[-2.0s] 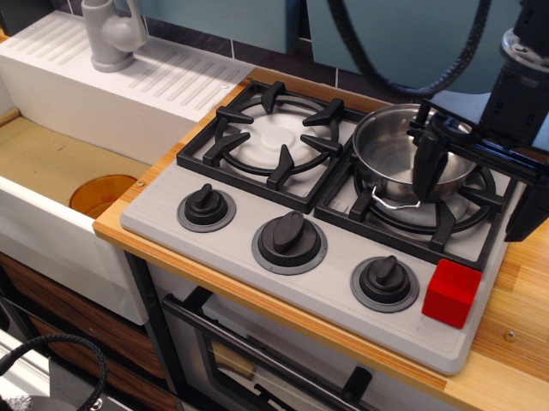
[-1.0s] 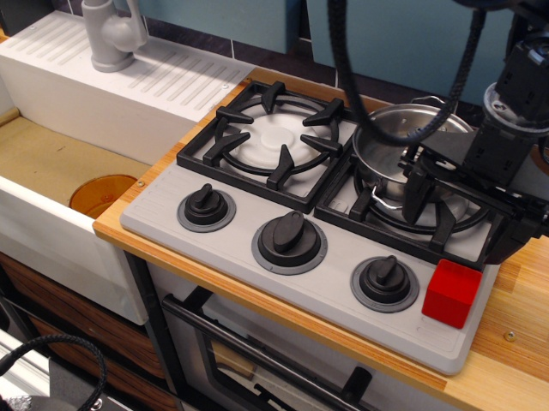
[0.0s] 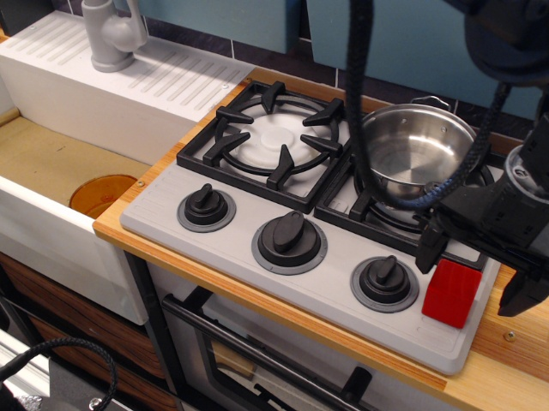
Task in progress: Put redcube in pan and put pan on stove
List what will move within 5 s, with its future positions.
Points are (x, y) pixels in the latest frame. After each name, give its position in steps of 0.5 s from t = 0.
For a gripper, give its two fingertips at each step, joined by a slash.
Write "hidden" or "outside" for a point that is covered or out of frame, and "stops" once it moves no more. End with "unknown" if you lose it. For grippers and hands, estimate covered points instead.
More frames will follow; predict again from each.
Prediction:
red cube: (451, 294) (454, 295) (461, 299) (453, 292) (470, 246) (491, 169) (478, 129) (465, 120) (447, 153) (417, 147) (411, 146)
black robot gripper: (423, 271)/(504, 314) (421, 288)/(497, 331) (425, 299)/(486, 334) (414, 294)/(471, 328) (427, 248)/(486, 284) (450, 173)/(509, 207) (443, 136)/(496, 164) (434, 121)/(484, 149) (427, 120)/(483, 152) (414, 118)/(476, 155) (400, 92)/(461, 134)

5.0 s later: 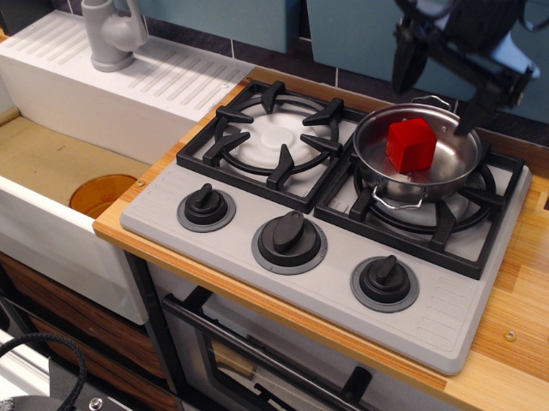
red cube: (411, 146) (411, 146) (411, 146) (412, 146) (420, 146) (424, 145) (427, 145) (438, 172) (472, 195) (454, 146) (398, 110)
silver pan with two handles: (416, 154) (416, 154) (416, 154) (416, 154) (416, 154) (418, 154) (420, 153) (425, 178) (446, 188) (425, 134) (370, 99)
black robot gripper: (400, 92)/(461, 134) (362, 62)/(419, 101) (329, 95)/(382, 133) (334, 124)/(386, 160) (337, 141)/(389, 175) (340, 152)/(385, 177) (345, 154)/(377, 170) (358, 159)/(374, 169) (383, 155)/(401, 164) (364, 99)/(380, 107) (312, 66)/(324, 75)

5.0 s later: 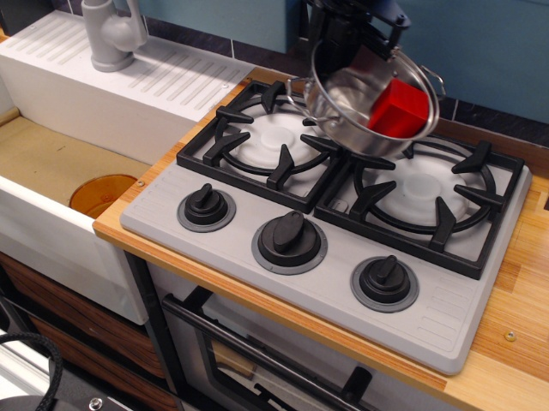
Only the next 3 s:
red cube: (398, 110) (359, 92) (327, 87) (306, 93) (290, 111) (286, 112) (283, 113)
silver pan with two handles: (370, 99) (330, 80) (299, 74) (281, 82) (263, 103) (259, 107) (255, 111)
black robot gripper: (312, 66)/(324, 75) (276, 52)/(286, 61) (251, 51)/(261, 59) (233, 63)/(243, 72) (216, 88)/(226, 96) (209, 77)/(231, 98) (202, 67)/(237, 100)

